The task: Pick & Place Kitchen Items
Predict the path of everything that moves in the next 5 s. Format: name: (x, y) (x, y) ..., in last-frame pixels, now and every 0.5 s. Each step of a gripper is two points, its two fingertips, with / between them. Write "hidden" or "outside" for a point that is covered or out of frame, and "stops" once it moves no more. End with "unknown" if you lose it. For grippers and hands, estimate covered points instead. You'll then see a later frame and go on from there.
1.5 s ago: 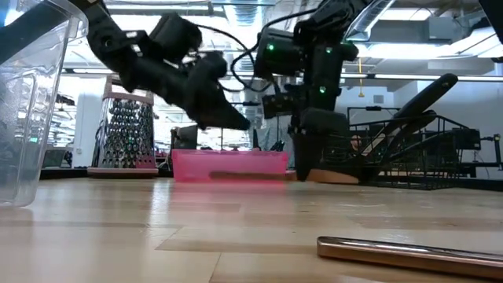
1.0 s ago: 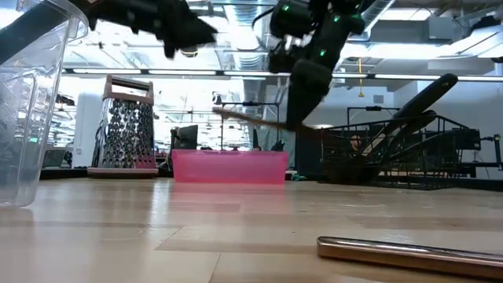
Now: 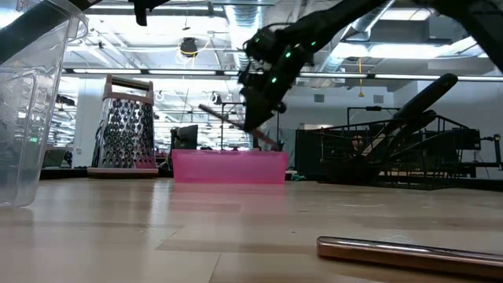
shiny copper table knife: (428, 257) (428, 257) (428, 257) (428, 257) (428, 257) (428, 257) (428, 257) (428, 253) (428, 241) (326, 200) (293, 185)
robot's left gripper: outside outside outside outside (211, 12)/(212, 2) outside outside stops
robot's right gripper: (247, 130)/(247, 130) (242, 152)/(242, 152) (244, 157)/(246, 157) (267, 82)/(273, 87) (388, 7)/(387, 29) (497, 64)/(466, 104) outside/(454, 184) outside (414, 261)/(404, 252) (265, 197)/(267, 194) (240, 176)/(243, 173)

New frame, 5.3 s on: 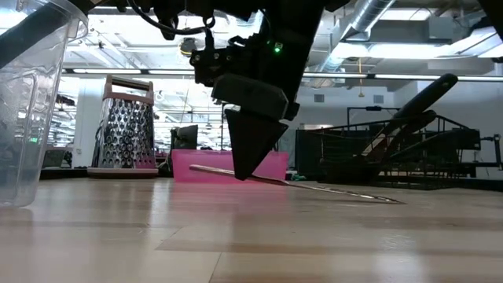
shiny copper table knife: (293, 185) (289, 184) (274, 178) (249, 150) (225, 111) (212, 85) (217, 116) (224, 132) hidden hidden hidden
robot's right gripper: (240, 175)/(243, 172) (235, 173)/(238, 171) (224, 171)/(228, 170) (204, 140)/(207, 141) (190, 97)/(192, 100) (194, 70)/(196, 73) (208, 102)/(210, 104) (220, 129)/(222, 130) (222, 132)/(228, 133) (240, 25)/(245, 32) outside

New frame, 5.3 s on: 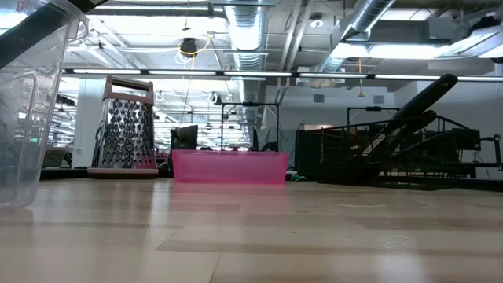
robot's left gripper: outside outside (140, 12)/(140, 12) (141, 19)/(141, 19) (146, 30)/(146, 29) (140, 17)/(140, 17) (133, 26)/(133, 26) stops
robot's right gripper: outside outside (406, 7)/(402, 13) (401, 30)/(401, 30) (400, 59)/(399, 61) (400, 57)/(399, 59) (415, 38)/(412, 41) (419, 39)/(416, 41) stops

